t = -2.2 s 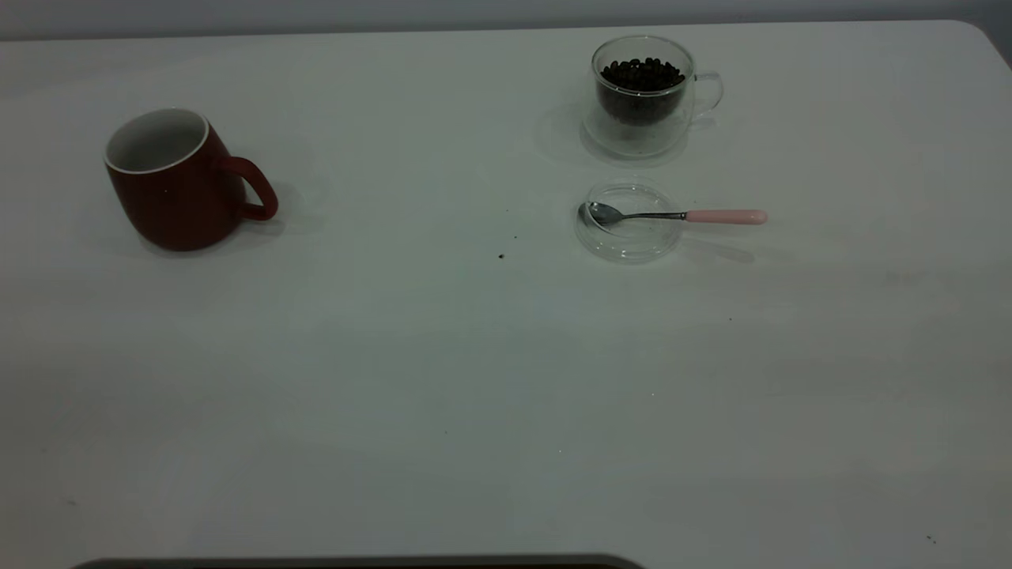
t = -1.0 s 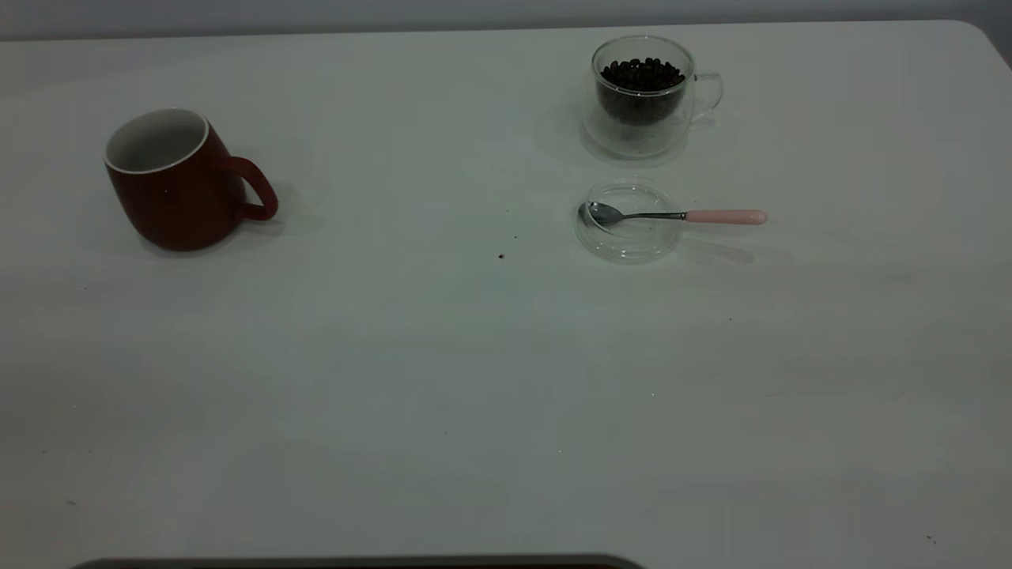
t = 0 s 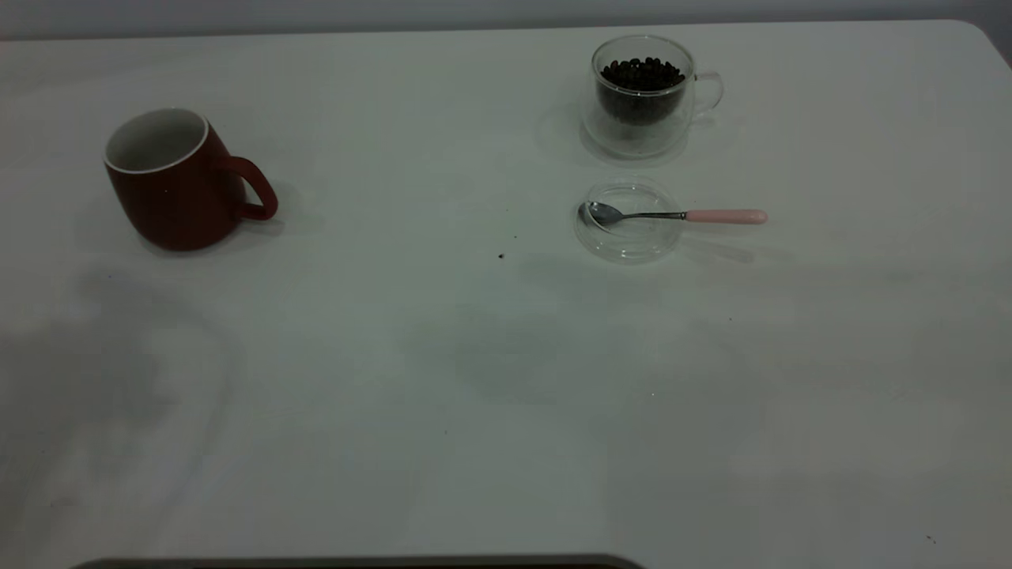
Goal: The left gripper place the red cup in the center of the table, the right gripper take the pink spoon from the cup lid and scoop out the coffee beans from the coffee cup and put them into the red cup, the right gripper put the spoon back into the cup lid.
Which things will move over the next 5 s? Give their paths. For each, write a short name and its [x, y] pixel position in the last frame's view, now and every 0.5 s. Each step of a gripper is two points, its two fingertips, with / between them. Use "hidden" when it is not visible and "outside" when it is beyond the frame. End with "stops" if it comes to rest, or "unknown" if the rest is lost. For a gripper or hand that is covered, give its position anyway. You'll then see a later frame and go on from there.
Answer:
red cup: [183, 180] [183, 180] [183, 180] [196, 176] [344, 167] [444, 169] [454, 169] stops
robot's left gripper: outside outside [21, 60]/outside [107, 113]/[90, 172] [256, 112]/[256, 173] [357, 102]/[367, 164] outside outside outside outside outside

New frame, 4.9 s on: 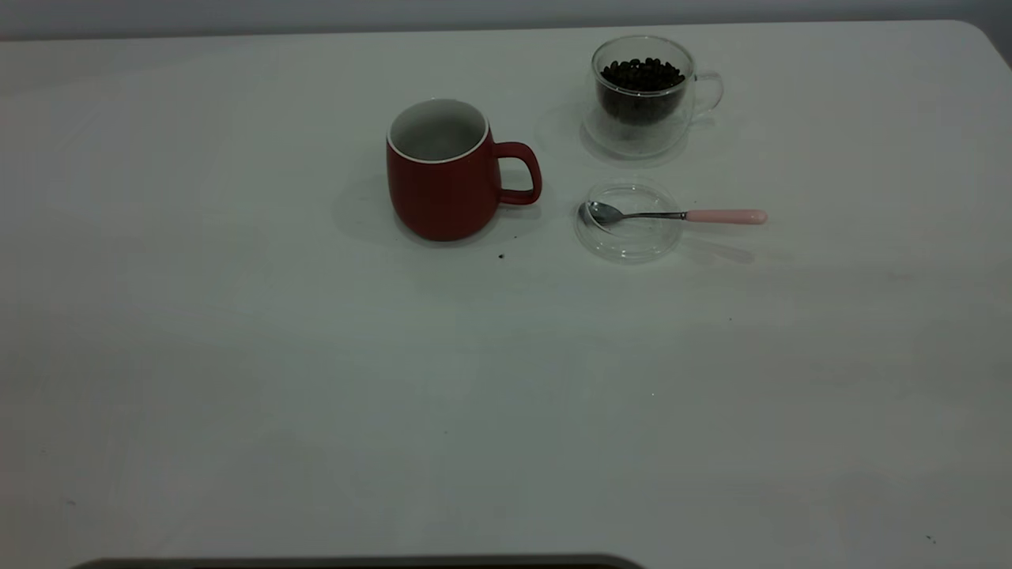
robot's right gripper: outside outside outside outside outside outside outside outside outside [813, 68]/[873, 133] [782, 156]/[831, 217]

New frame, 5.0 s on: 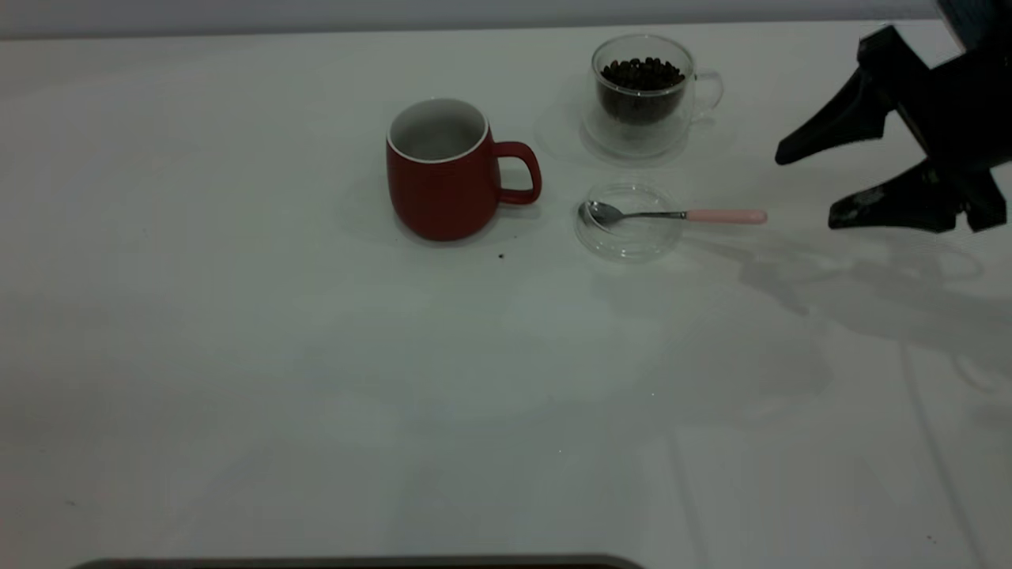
pink-handled spoon: [674, 215] [674, 215] [674, 215] [669, 211] [663, 199] [677, 170] [703, 53] [717, 26] [708, 58] stops
robot's right gripper: [783, 153]/[833, 215] [770, 170]/[812, 231] [736, 172]/[768, 232] [717, 171]/[741, 220] [722, 184]/[728, 195] [744, 160]/[749, 170] [783, 23]/[788, 32] outside/[786, 6] [764, 31]/[769, 39] [768, 27]/[772, 37] [775, 40]/[778, 52]

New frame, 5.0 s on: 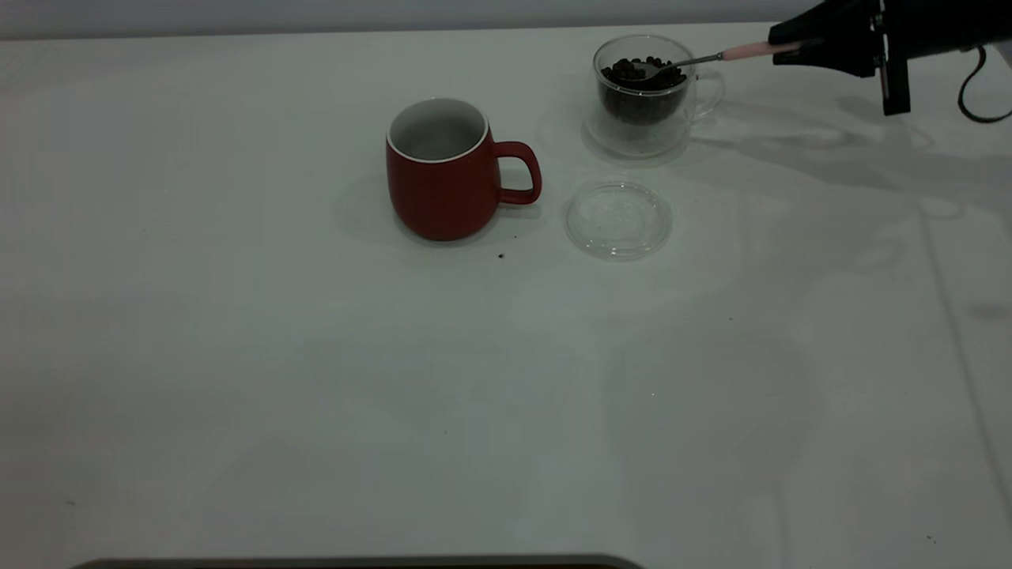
pink-handled spoon: [707, 58] [730, 45] [731, 50] [717, 29] [628, 41] [535, 55] [520, 82] [526, 87] [557, 44] [648, 101] [680, 187]
spoonful of coffee beans: [629, 70] [651, 51] [652, 56] [638, 40] [548, 58] [456, 77] [439, 111] hidden hidden hidden hidden
robot's right gripper: [777, 42]/[779, 53] [800, 33]/[802, 45] [799, 39]/[801, 50] [790, 13]/[792, 25] [704, 5]/[707, 17] [608, 25]/[612, 37] [590, 48]/[594, 57] [595, 55]/[599, 59] outside [735, 77]/[737, 89] [750, 184]/[753, 196]

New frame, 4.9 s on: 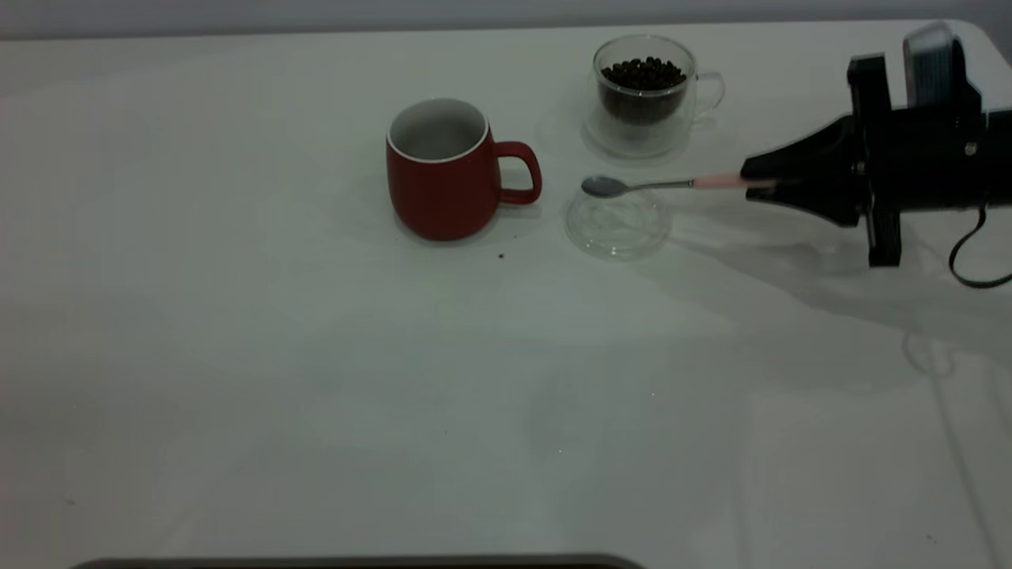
pink-handled spoon: [678, 185] [680, 193] [671, 195] [664, 200] stops
robot's right gripper: [750, 173]/[752, 184] [753, 180]/[757, 190] [730, 186]/[734, 196] [725, 184]/[732, 202] [715, 171]/[740, 227] [769, 152]/[805, 206] [996, 76]/outside outside outside outside outside

